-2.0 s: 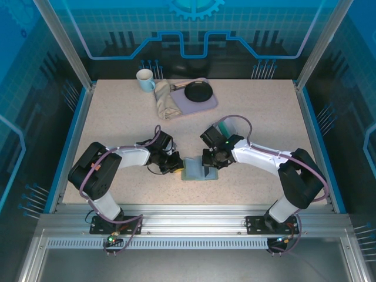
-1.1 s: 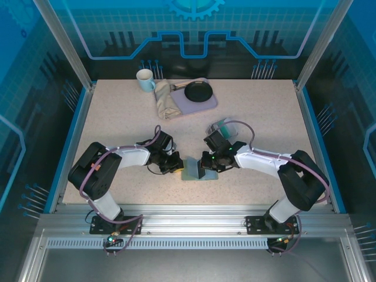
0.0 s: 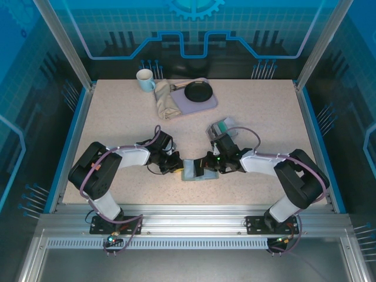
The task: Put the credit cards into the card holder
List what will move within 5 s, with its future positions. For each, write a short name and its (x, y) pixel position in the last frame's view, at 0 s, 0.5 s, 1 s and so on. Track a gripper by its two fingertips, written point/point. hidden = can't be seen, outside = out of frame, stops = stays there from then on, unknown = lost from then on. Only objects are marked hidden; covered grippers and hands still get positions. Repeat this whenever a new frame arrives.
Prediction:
black credit card: (199, 168) (198, 168) (196, 169) (195, 169) (194, 170) stops
robot's right gripper: (203, 166)/(203, 166) (203, 167)/(203, 167) (198, 167)/(198, 167) (199, 167)/(202, 168) (196, 168)/(199, 169) (198, 169)/(200, 170) (196, 170)/(198, 170) (206, 169)/(208, 170) (220, 167)/(224, 167) (223, 168)/(227, 169) (229, 152)/(236, 153)

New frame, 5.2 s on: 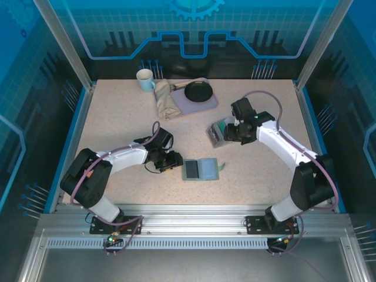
teal credit card with black stripe: (224, 130) (224, 131) (224, 132) (218, 135) (211, 139) stops
clear plastic card box: (222, 132) (222, 133) (222, 134) (216, 137) (210, 141) stops
robot's left gripper: (172, 168)/(180, 165) (179, 152)/(190, 148) (195, 142)/(204, 136) (192, 144)/(201, 137) (190, 144)/(198, 138) (193, 143)/(199, 138) stops
robot's right gripper: (228, 137)/(238, 137) (225, 129)/(231, 128) (224, 129)/(229, 128) (216, 132)/(220, 132) (211, 138)/(216, 136) (210, 135)/(216, 133) (210, 138)/(216, 135) (211, 136)/(216, 134) stops

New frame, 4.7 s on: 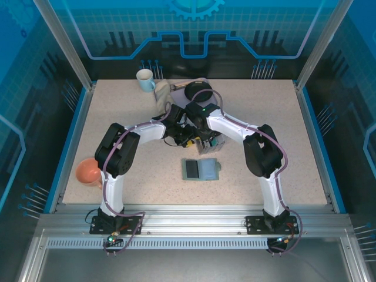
teal credit card with black stripe: (211, 139) (211, 139) (211, 139) (211, 139) (212, 134) (207, 127) (203, 125) (201, 129) (197, 153) (196, 166) (196, 168)
robot's left gripper: (193, 143)/(199, 138) (193, 143)/(199, 138) (194, 143)/(199, 138) (193, 143)/(199, 139) (188, 140)/(197, 133) (195, 129)/(200, 122) (198, 124)/(199, 123) (199, 124)/(199, 123) (195, 152)/(195, 152) (194, 163)/(194, 163) (192, 167)/(193, 167)
robot's right gripper: (212, 136)/(216, 134) (213, 135)/(215, 133) (214, 134)/(214, 134) (214, 132)/(215, 132) (217, 130)/(217, 130) (210, 124)/(210, 124) (209, 123)/(209, 123) (208, 124)/(208, 124) (209, 155)/(220, 156) (212, 166)/(223, 166) (214, 167)/(220, 168)

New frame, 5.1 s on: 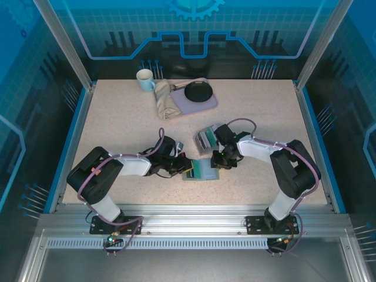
teal credit card with black stripe: (196, 169) (197, 168) (198, 168) (199, 168) (202, 168) (203, 168) (203, 169) (204, 169) (207, 169) stops
robot's left gripper: (192, 167)/(192, 167) (192, 167)/(192, 167) (193, 167)/(193, 167) (197, 166)/(197, 166) (199, 167)/(199, 167) (198, 170)/(201, 169) (196, 170)/(197, 170) (199, 170)/(199, 170) (200, 171)/(200, 171) (202, 172)/(203, 172) (197, 166)/(201, 165)

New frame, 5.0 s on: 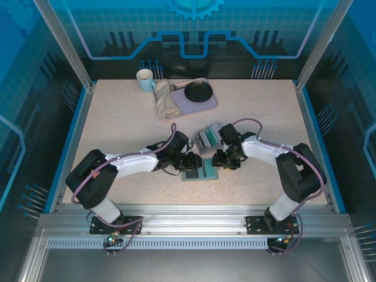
pale gray credit card with black stripe: hidden hidden (219, 136) (219, 136) (220, 136) (220, 136) (220, 136) (219, 135) (219, 142) (219, 149) (215, 156)
robot's left gripper: (197, 167)/(201, 165) (183, 147)/(191, 142) (191, 146)/(199, 140) (193, 146)/(200, 140) (193, 145)/(200, 140) (194, 145)/(200, 140) (194, 145)/(200, 140) (194, 145)/(200, 140) (192, 145)/(199, 140) (184, 146)/(193, 141) (175, 166)/(184, 161)
robot's right gripper: (215, 166)/(224, 167) (222, 133)/(233, 134) (219, 132)/(230, 131) (217, 132)/(228, 130) (217, 132)/(227, 129) (218, 132)/(227, 129) (220, 130)/(226, 128) (220, 129)/(222, 129) (220, 125)/(220, 124) (222, 140)/(222, 140) (212, 161)/(212, 161)

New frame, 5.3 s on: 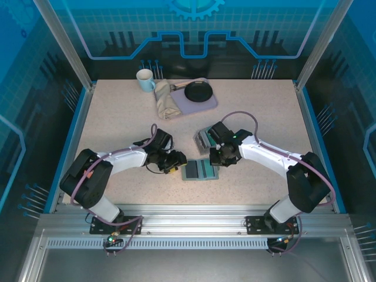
teal credit card with black stripe: (208, 168) (207, 168) (206, 168) (205, 167) (204, 165) (201, 165) hidden hidden hidden hidden hidden
pale gray credit card with black stripe: (213, 160) (213, 161) (214, 162) (214, 162) (211, 163) (207, 164) (206, 164) (207, 164) (207, 164) (205, 164) (203, 163)
robot's right gripper: (216, 163)/(216, 163) (218, 163)/(218, 163) (217, 163)/(217, 163) (216, 161)/(216, 161) (212, 160)/(212, 160) (208, 160)/(208, 160) (206, 159)/(206, 159) (205, 160)/(205, 160) (207, 159)/(207, 159) (210, 157)/(210, 157) (204, 163)/(204, 163)

